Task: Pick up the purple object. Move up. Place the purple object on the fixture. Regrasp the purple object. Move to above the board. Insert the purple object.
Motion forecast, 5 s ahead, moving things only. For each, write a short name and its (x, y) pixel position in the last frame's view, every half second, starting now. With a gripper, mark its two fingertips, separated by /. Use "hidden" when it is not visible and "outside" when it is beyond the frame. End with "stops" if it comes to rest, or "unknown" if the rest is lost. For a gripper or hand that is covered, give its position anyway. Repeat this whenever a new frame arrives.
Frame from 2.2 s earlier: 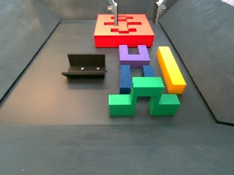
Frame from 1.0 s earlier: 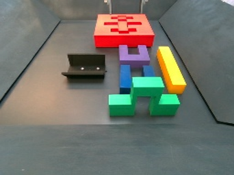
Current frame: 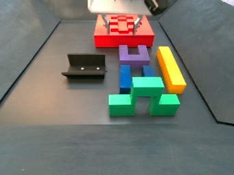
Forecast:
purple U-shaped block: (134, 57) (134, 57) (134, 57) (134, 57) (134, 57) (136, 57) (134, 56) (133, 51) (132, 45) (134, 46) (134, 43)
gripper: (108, 33)/(131, 34) (106, 42)/(129, 43) (112, 49)/(133, 49) (113, 50)/(134, 50) (113, 50)/(134, 50) (118, 51)/(128, 51) (116, 50)/(126, 50) (114, 50)/(124, 50) (114, 39)/(124, 40) (117, 40)/(127, 40) (115, 37)/(125, 37)

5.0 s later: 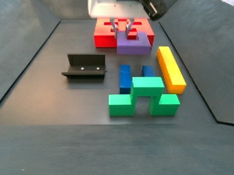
purple U-shaped block: (134, 43) (122, 28) (109, 13) (101, 9) (97, 10) (94, 16) (87, 20) (78, 20) (74, 26) (75, 36) (78, 43)
gripper: (115, 37)/(125, 37) (102, 19)/(114, 19) (91, 1)/(103, 1) outside outside (73, 3)/(86, 1) (66, 7)/(80, 6) (53, 6)/(67, 4) (51, 17)/(65, 16) (54, 22)/(68, 23) (59, 28)/(72, 29)

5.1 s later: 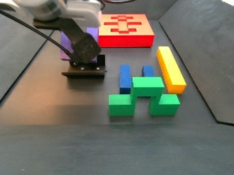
purple U-shaped block: (79, 45) (83, 53) (87, 58) stops
gripper: (61, 30)/(73, 31) (64, 39)/(76, 39) (69, 45)/(81, 45) (63, 45)/(89, 46) (55, 32)/(83, 33) (54, 22)/(81, 27) (50, 13)/(76, 20) (41, 7)/(69, 15) outside/(65, 10) outside/(60, 10) (29, 1)/(58, 12)

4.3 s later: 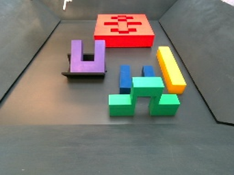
gripper: outside/(62, 9) (28, 0)/(58, 12) (29, 1)/(59, 12) outside/(59, 5) (41, 12)/(69, 11) (42, 31)/(72, 33) (52, 37)/(81, 38) (56, 43)/(84, 43) (60, 47)/(87, 47) (62, 49)/(89, 49) (64, 50)/(90, 50)

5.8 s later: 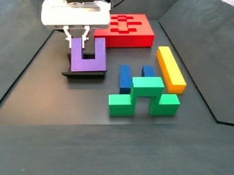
purple U-shaped block: (88, 55) (89, 54) (91, 55) (87, 28) hidden hidden hidden hidden hidden hidden hidden
gripper: (71, 48)/(83, 48) (72, 48)/(84, 48) (74, 49)/(85, 49) (64, 9)/(78, 9) outside outside outside outside outside outside outside

